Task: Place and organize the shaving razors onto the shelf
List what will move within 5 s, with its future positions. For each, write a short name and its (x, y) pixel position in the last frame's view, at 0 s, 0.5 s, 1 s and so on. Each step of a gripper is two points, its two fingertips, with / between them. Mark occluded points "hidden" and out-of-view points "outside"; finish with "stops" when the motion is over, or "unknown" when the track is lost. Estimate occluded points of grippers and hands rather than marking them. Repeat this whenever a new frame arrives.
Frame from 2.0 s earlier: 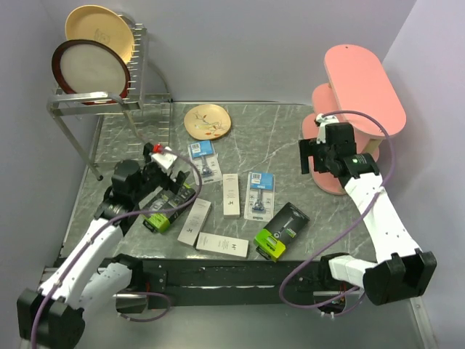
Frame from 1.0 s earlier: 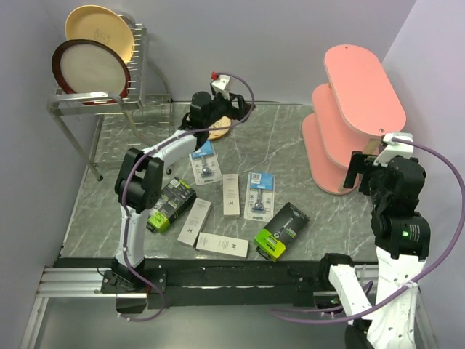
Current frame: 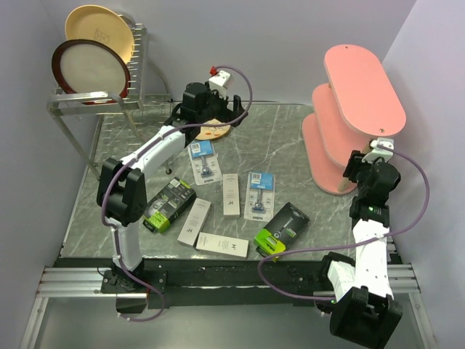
pink three-tier shelf: (351, 120) (351, 120) (346, 120) (318, 115) (313, 116) (313, 116) (310, 111) (296, 105) (300, 106) (307, 107) (315, 108)
robot's left gripper: (228, 103)/(247, 113) (225, 110)/(244, 121) (222, 114)/(241, 126) (216, 118)/(236, 130) (243, 129)/(259, 144) (267, 120)/(282, 136) (257, 104)/(278, 114) (221, 83)/(243, 88) (225, 90)/(246, 96) (245, 97)/(264, 105) (224, 107)/(246, 113)
robot's right gripper: (350, 159)/(366, 161) (356, 152)/(367, 153) (341, 152)/(350, 153) (274, 143)/(290, 140) (284, 152)/(306, 147) (322, 146)/(345, 153) (327, 133)/(347, 142) (330, 111)/(349, 121) (335, 105)/(353, 112) (348, 110)/(365, 120) (353, 122)/(374, 133)

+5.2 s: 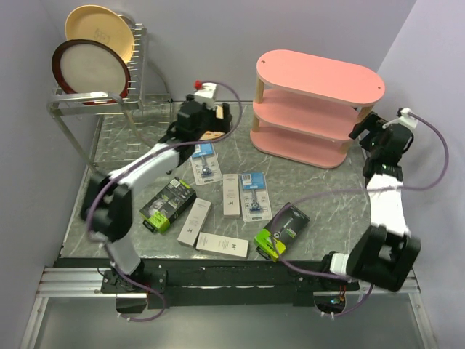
black and green razor box: (282, 231) (282, 231) (282, 231) (283, 233) (291, 211) (293, 193) (291, 187) (293, 186) (292, 185) (292, 185) (297, 184)
blue razor blister pack: (255, 196) (255, 196) (255, 196) (255, 196) (255, 196) (255, 196) (254, 196) (248, 195) (240, 193) stops
white razor box: (231, 195) (231, 195) (231, 195) (231, 195) (231, 195) (231, 195) (230, 195) (226, 194) (219, 191) stops
robot's left gripper: (209, 110)/(232, 116) (245, 166)/(257, 179) (266, 211)/(274, 221) (275, 224)/(276, 225) (279, 210)/(279, 210) (282, 189)/(282, 189) (276, 195)/(285, 196) (262, 198)/(273, 199) (255, 201)/(267, 201) (252, 198)/(263, 198) (249, 196)/(260, 196)
robot's right gripper: (357, 126)/(378, 138) (324, 167)/(342, 178) (309, 208)/(317, 216) (293, 229)/(302, 239) (299, 212)/(300, 213) (303, 185)/(305, 187) (277, 167)/(278, 169) (271, 159)/(277, 164) (289, 181)/(309, 170) (292, 195)/(311, 183) (305, 198)/(317, 193)

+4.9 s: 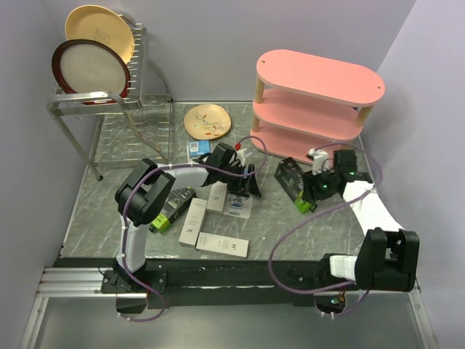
black and green razor box: (296, 185) (308, 183) (313, 175) (308, 168) (300, 161) (303, 136) (314, 126) (318, 121) (316, 145) (316, 171) (332, 164)
robot's left gripper: (249, 196)/(261, 196) (248, 195)/(259, 196) (247, 195)/(258, 198) (248, 198)/(259, 200) (248, 191)/(259, 197) (231, 166)/(243, 176) (227, 160)/(239, 172) (220, 163)/(233, 176) (216, 172)/(228, 182) (218, 177)/(230, 184) (222, 175)/(234, 182)
robot's right gripper: (303, 198)/(314, 194) (325, 192)/(331, 194) (324, 185)/(325, 187) (315, 185)/(315, 187) (314, 175)/(316, 175) (320, 150)/(326, 140) (325, 128)/(335, 121) (342, 109)/(354, 109) (320, 173)/(326, 183) (328, 169)/(330, 179) (343, 166)/(342, 178)

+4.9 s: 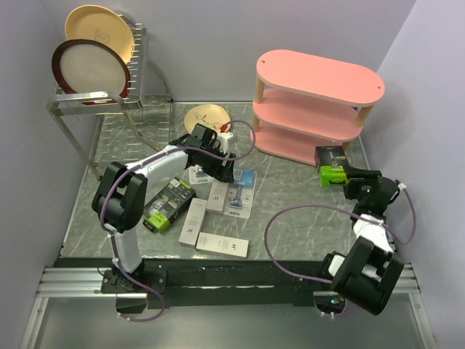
black and green razor box: (333, 166) (329, 155) (318, 158) (319, 159) (319, 166) (319, 167) (321, 166) (323, 165) (323, 167) (323, 168) (323, 163)
robot's left gripper: (222, 174)/(233, 181) (224, 174)/(236, 181) (229, 179)/(240, 187) (246, 189)/(256, 198) (291, 192)/(291, 192) (308, 199)/(308, 199) (312, 194)/(312, 194) (323, 178)/(323, 178) (321, 167)/(321, 167) (322, 207)/(322, 207) (319, 203)/(320, 202)
robot's right gripper: (345, 166)/(344, 177) (343, 157)/(340, 170) (328, 157)/(326, 178) (328, 165)/(327, 187) (337, 172)/(340, 194) (337, 169)/(347, 189) (345, 164)/(356, 185) (352, 165)/(361, 186) (357, 166)/(365, 188) (360, 162)/(369, 184) (361, 163)/(371, 185)

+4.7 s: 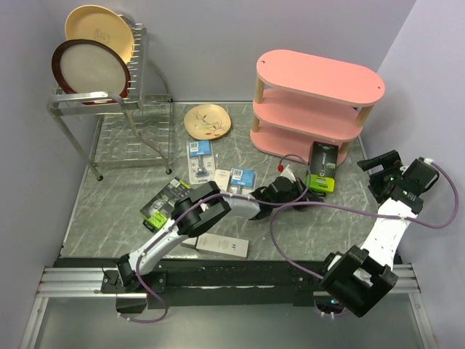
black and green razor box: (323, 168) (323, 160) (323, 152) (321, 145) (321, 145) (321, 145) (324, 146) stops
robot's left gripper: (323, 201)/(323, 201) (324, 196)/(324, 196) (320, 167)/(321, 167) (306, 171)/(306, 171) (296, 137)/(296, 137) (295, 139)/(295, 139) (308, 157)/(308, 157) (285, 170)/(286, 169) (232, 159)/(248, 177) (138, 184)/(157, 199) (131, 192)/(150, 202)
robot's right gripper: (360, 163)/(369, 184) (365, 159)/(376, 181) (370, 159)/(381, 181) (368, 161)/(380, 182) (365, 163)/(377, 183) (366, 163)/(378, 184) (369, 164)/(380, 185) (369, 161)/(379, 182) (329, 155)/(346, 166) (297, 165)/(316, 168) (268, 185)/(285, 182)

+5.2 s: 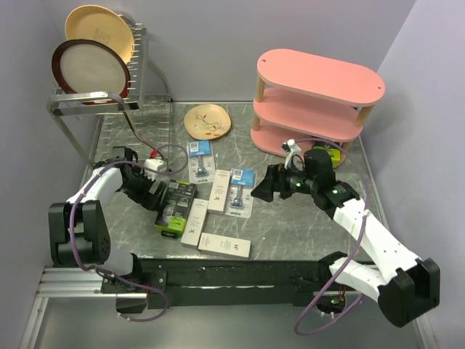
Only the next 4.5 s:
blue razor blister pack: (240, 193) (242, 193) (242, 193) (242, 193) (243, 192) (244, 191) (244, 190) (245, 190) (255, 175) (285, 156)
robot's left gripper: (142, 197)/(159, 208) (140, 178)/(160, 185) (133, 160)/(157, 165) (132, 163)/(157, 168) (147, 171)/(169, 175) (182, 167)/(202, 170) (176, 158)/(198, 159) (164, 160)/(187, 161) (163, 160)/(186, 160) (194, 166)/(214, 169)
robot's right gripper: (252, 192)/(267, 188) (201, 204)/(210, 198) (188, 221)/(193, 218) (194, 225)/(198, 223) (232, 215)/(237, 215) (246, 189)/(260, 188) (247, 188)/(261, 188) (242, 192)/(250, 192) (253, 180)/(254, 180) (290, 158)/(292, 158)

